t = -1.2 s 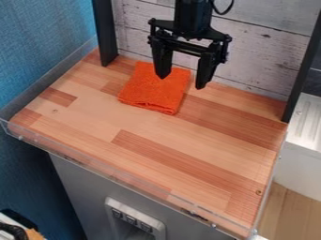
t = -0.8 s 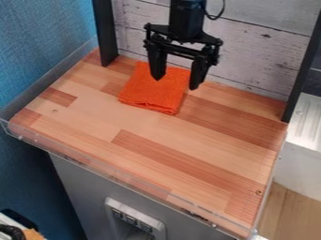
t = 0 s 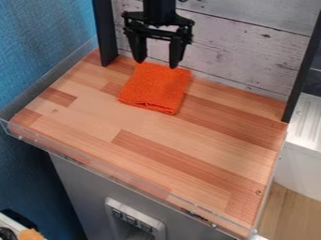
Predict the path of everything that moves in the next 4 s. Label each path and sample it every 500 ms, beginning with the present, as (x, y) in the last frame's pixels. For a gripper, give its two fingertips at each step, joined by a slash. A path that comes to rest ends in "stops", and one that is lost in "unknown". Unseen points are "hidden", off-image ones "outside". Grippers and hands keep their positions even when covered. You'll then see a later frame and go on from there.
orange folded cloth: (155, 88) (155, 88) (155, 88) (155, 88) (155, 88) (160, 90) (164, 95) (167, 105) (166, 110)
black robot gripper: (139, 63)/(173, 68) (134, 58)/(167, 64) (138, 62)/(162, 66) (146, 80)/(153, 81) (149, 91)/(154, 92) (155, 93)/(159, 94) (159, 100)/(164, 101) (160, 108)/(169, 110) (154, 104)/(174, 109)

